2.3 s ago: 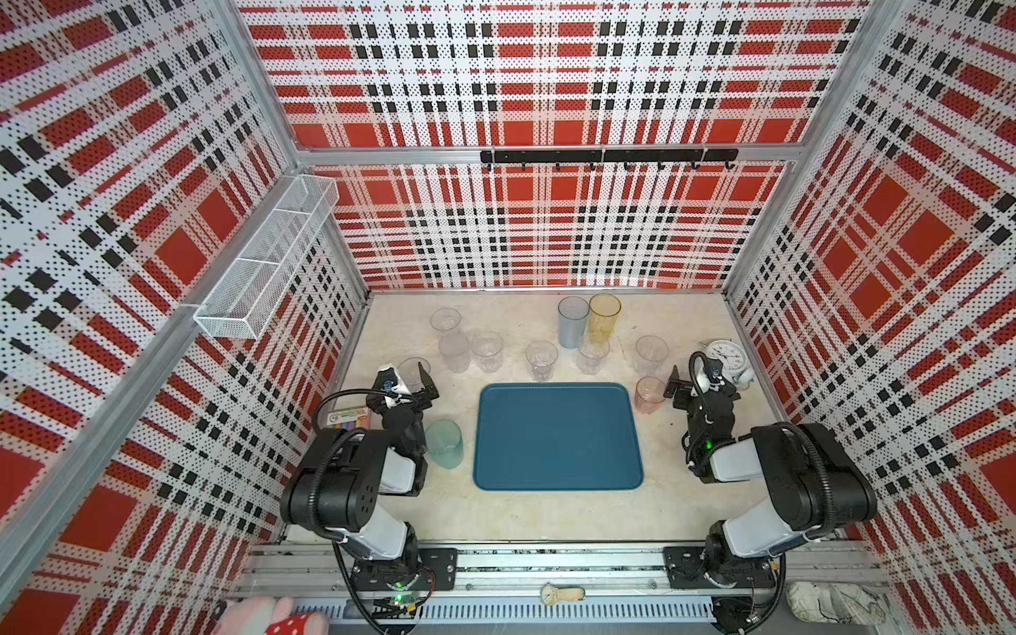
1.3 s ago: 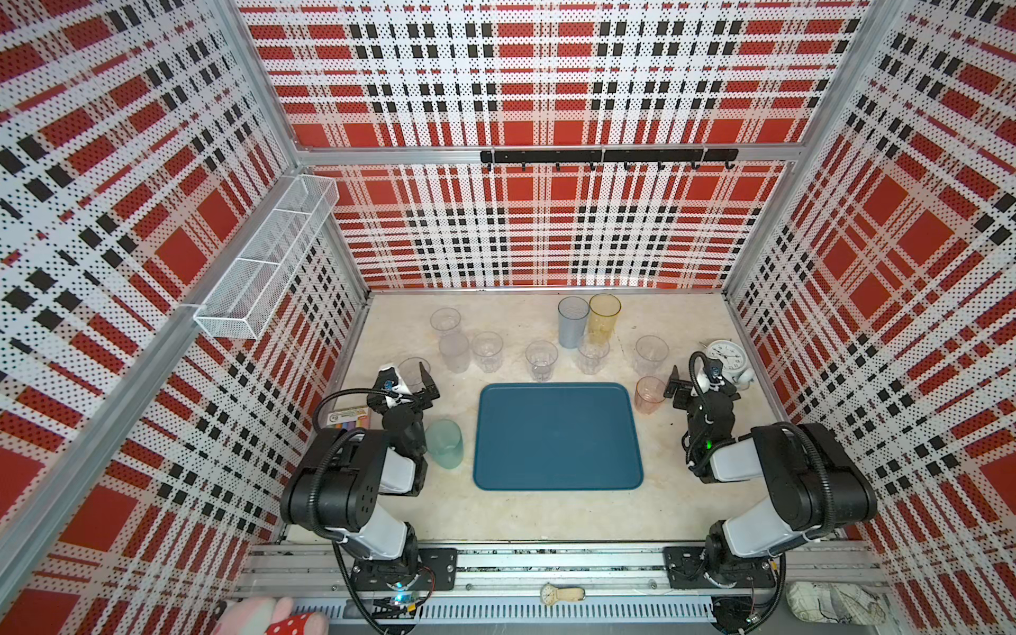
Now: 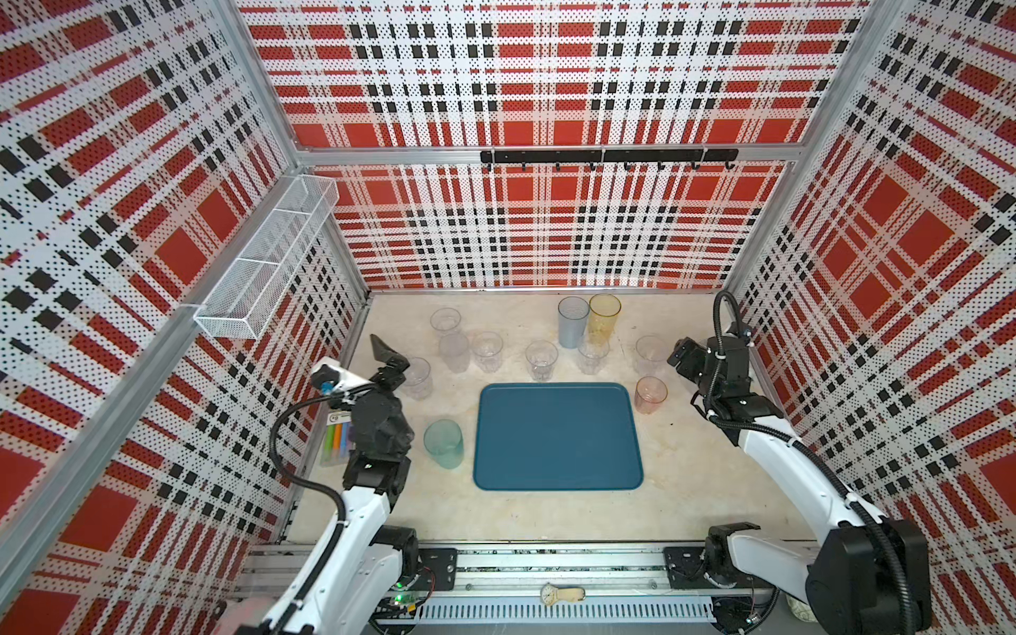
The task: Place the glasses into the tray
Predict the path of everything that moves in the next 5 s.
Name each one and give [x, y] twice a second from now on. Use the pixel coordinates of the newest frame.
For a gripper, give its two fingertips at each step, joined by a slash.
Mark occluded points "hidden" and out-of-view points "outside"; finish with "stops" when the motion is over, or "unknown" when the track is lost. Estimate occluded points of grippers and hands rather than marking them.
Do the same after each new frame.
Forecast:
tall yellow glass: [603, 319] [603, 319] [603, 319] [603, 319] [603, 317] [605, 313] [624, 293] [585, 316] [543, 365] [519, 397] [516, 401]
robot's left gripper: [340, 368]/[375, 337] [377, 338]/[411, 314] [488, 335]/[529, 329] [510, 339]/[550, 338] [499, 334]/[540, 331] [486, 332]/[527, 328] [482, 332]/[523, 328] [444, 323]/[485, 313] [425, 333]/[464, 321] [431, 344]/[469, 333] [441, 349]/[479, 341]
robot's right gripper: [678, 343]/[709, 362] [617, 310]/[651, 322] [623, 286]/[644, 293] [612, 297]/[630, 304] [610, 311]/[621, 315] [619, 315]/[621, 316] [634, 300]/[637, 300] [606, 310]/[609, 309] [537, 382]/[540, 381] [532, 390]/[535, 389] [519, 391]/[530, 387]

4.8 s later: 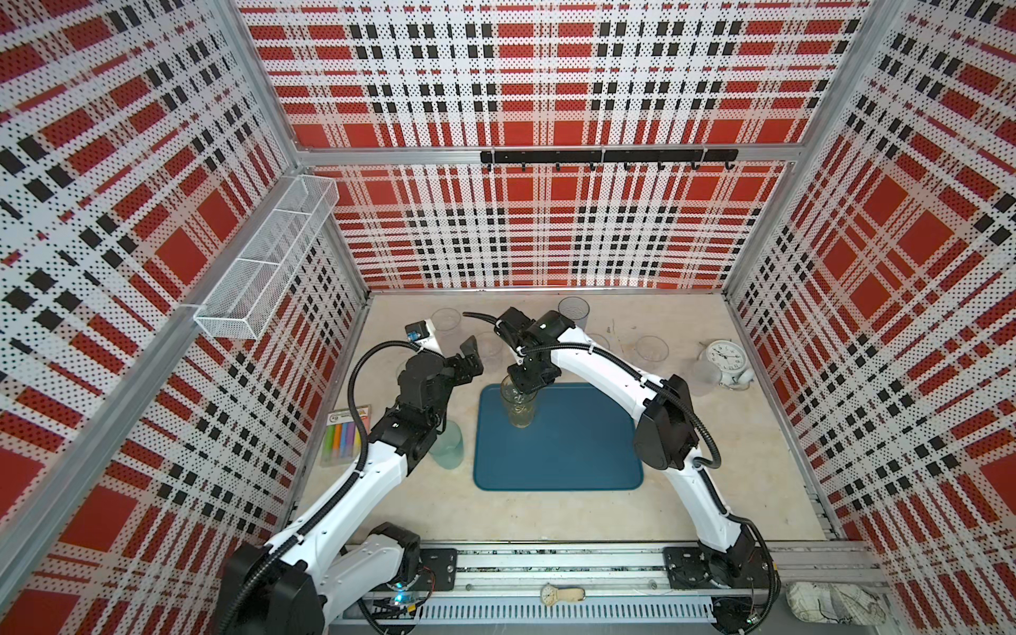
tall yellow glass: [519, 402] [513, 400] [513, 398] [513, 398] [513, 398] [511, 389] [497, 377] [495, 382] [493, 386] [492, 391] [492, 396]
robot's left gripper: [435, 349]/[473, 339] [457, 354]/[490, 350] [484, 364]/[507, 362] [490, 374]/[510, 374] [493, 382]/[508, 383] [492, 379]/[494, 379] [478, 377]/[481, 377] [478, 374]/[481, 375] [476, 380]/[478, 380] stops
robot's right gripper: [524, 390]/[534, 385] [510, 387]/[523, 384] [528, 355]/[549, 355] [548, 356]/[569, 358] [545, 357]/[566, 359] [542, 359]/[562, 362] [542, 360]/[562, 363] [540, 365]/[560, 368] [509, 376]/[528, 378] [500, 379]/[518, 382] [503, 386]/[520, 389]

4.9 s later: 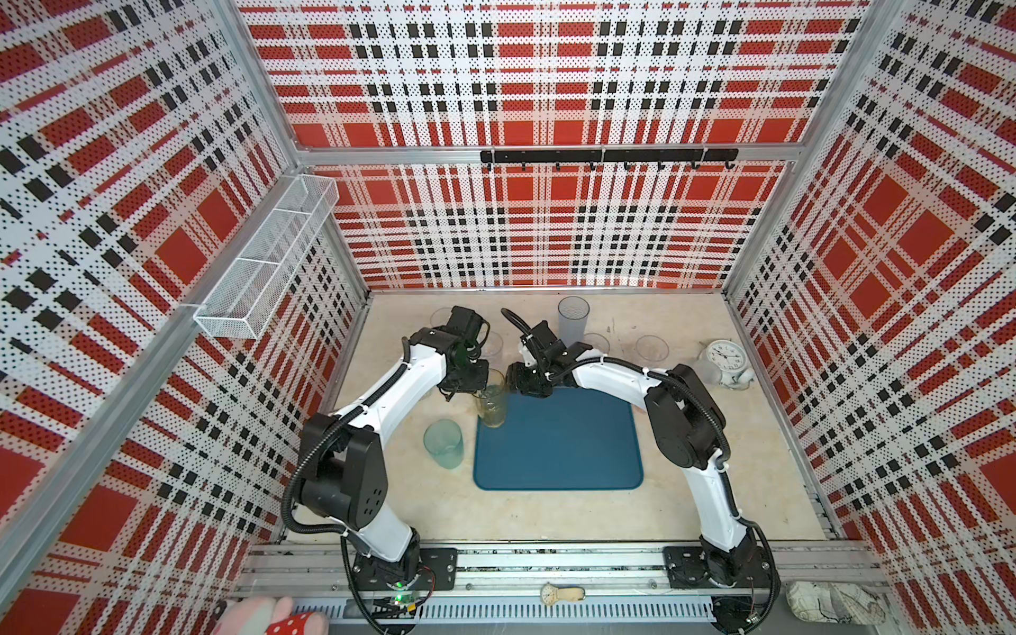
tall blue glass: [571, 322] [571, 322] [571, 322] [571, 322] [571, 322] [571, 322] [571, 322] [571, 322] [573, 312] [585, 296] [558, 372]
robot's left gripper: [474, 387]/[478, 387] [477, 378]/[480, 379] [471, 374]/[484, 375] [470, 366]/[488, 366] [467, 335]/[487, 336] [513, 322]/[547, 336] [504, 310]/[542, 320] [500, 310]/[539, 319] [498, 311]/[537, 319] [484, 308]/[523, 313] [429, 301]/[468, 294]
robot's right gripper: [500, 389]/[518, 393] [507, 381]/[525, 384] [505, 383]/[523, 386] [509, 374]/[527, 377] [544, 327]/[563, 332] [585, 287]/[606, 294] [574, 302]/[591, 307] [578, 308]/[588, 311] [587, 311]/[590, 312] [599, 298]/[601, 298] [579, 361]/[581, 360]

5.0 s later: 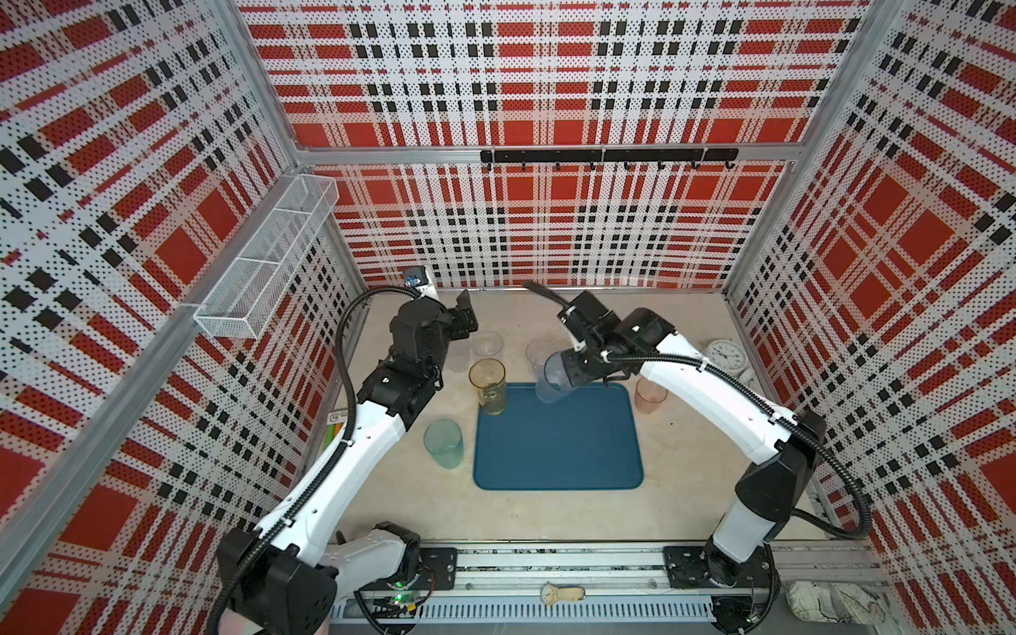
tall blue glass: [556, 378] [519, 421] [507, 423] [494, 420] [491, 418] stops
robot's left gripper: [429, 301]/[467, 294] [434, 322]/[471, 315] [425, 325]/[462, 318] [423, 328]/[459, 320] [423, 328]/[460, 321] [424, 328]/[460, 321] [424, 328]/[460, 321] [436, 337]/[473, 331] [431, 339]/[469, 333] [422, 339]/[461, 332] [379, 377]/[408, 360]
robot's right gripper: [577, 369]/[579, 368] [531, 421]/[536, 420] [514, 415]/[523, 413] [500, 406]/[508, 405] [498, 401]/[505, 400] [493, 404]/[509, 405] [515, 400]/[535, 403] [529, 440]/[546, 442] [507, 442]/[522, 445] [510, 441]/[526, 444] [510, 421]/[528, 419]

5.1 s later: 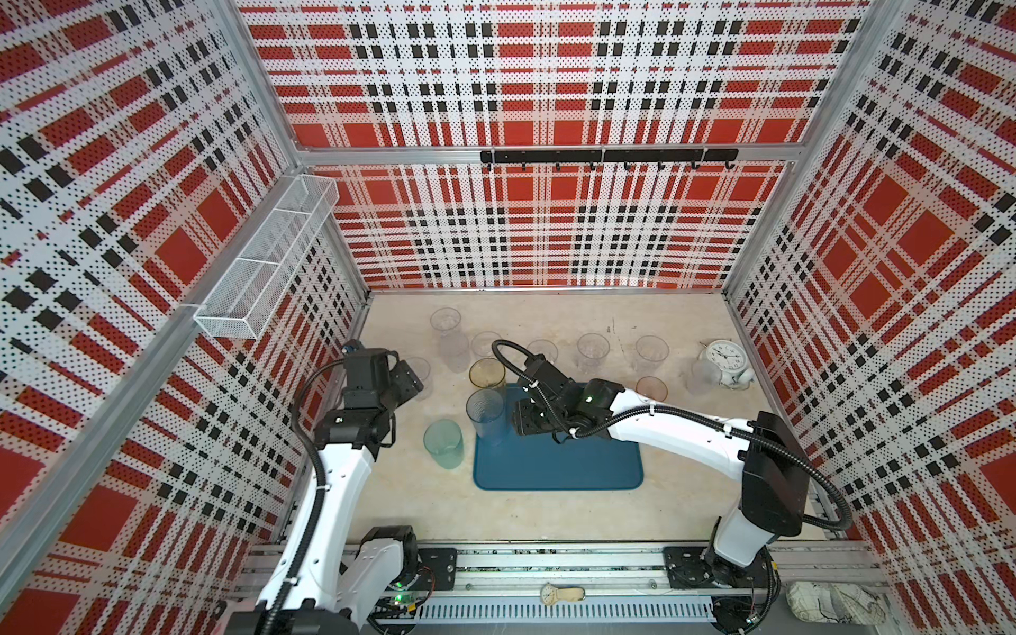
robot's left gripper: [384, 390]/[412, 372] [406, 438]/[427, 421] [413, 437]/[432, 423] [392, 416]/[414, 399] [367, 401]/[386, 379] [362, 407]/[377, 381] [365, 406]/[378, 380] [366, 403]/[377, 377] [362, 392]/[373, 366] [364, 384]/[380, 359] [366, 388]/[383, 363]
robot's right gripper: [512, 419]/[530, 417] [521, 418]/[539, 416] [520, 417]/[538, 414] [480, 434]/[498, 424] [419, 455]/[435, 436] [419, 467]/[433, 447] [425, 468]/[437, 451] [428, 458]/[431, 453] [426, 454]/[427, 451] [474, 478]/[475, 475] [479, 478]/[480, 475]

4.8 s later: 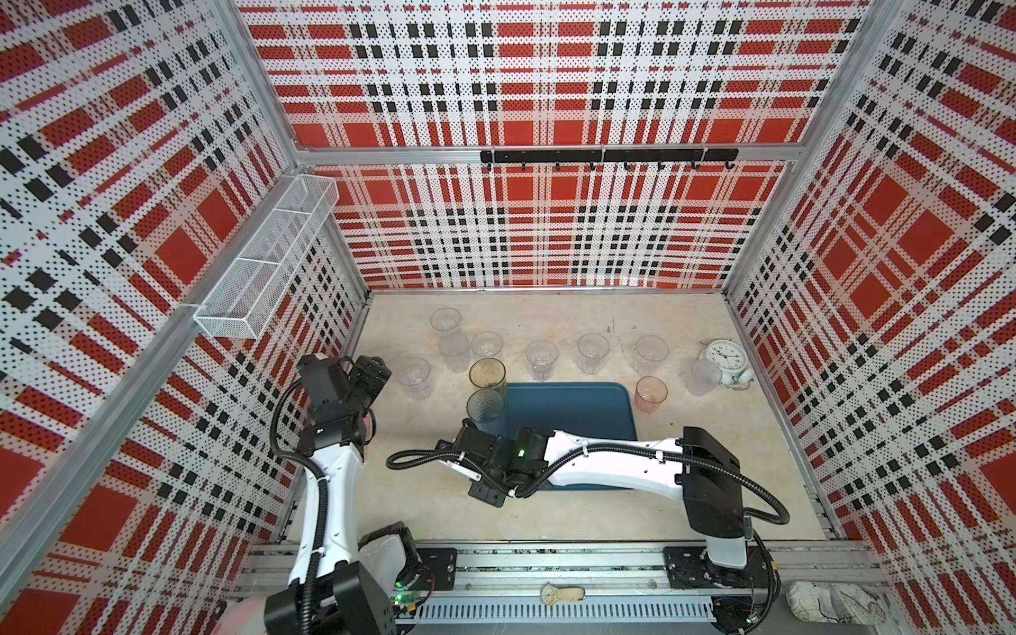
robot's left gripper: [364, 385]/[380, 360] [366, 388]/[383, 363] [367, 388]/[383, 364] [359, 381]/[377, 356] [385, 344]/[413, 325] [453, 318]/[488, 310] [437, 306]/[467, 298] [402, 305]/[434, 289] [354, 344]/[382, 315] [418, 322]/[454, 305] [429, 313]/[466, 300]
robot's right gripper: [480, 480]/[481, 477] [479, 482]/[484, 470] [480, 481]/[486, 465] [471, 462]/[483, 439] [534, 366]/[552, 363] [583, 356]/[601, 360] [608, 347]/[627, 353] [633, 337]/[656, 346] [600, 334]/[621, 341] [597, 345]/[609, 349] [603, 351]/[605, 351]

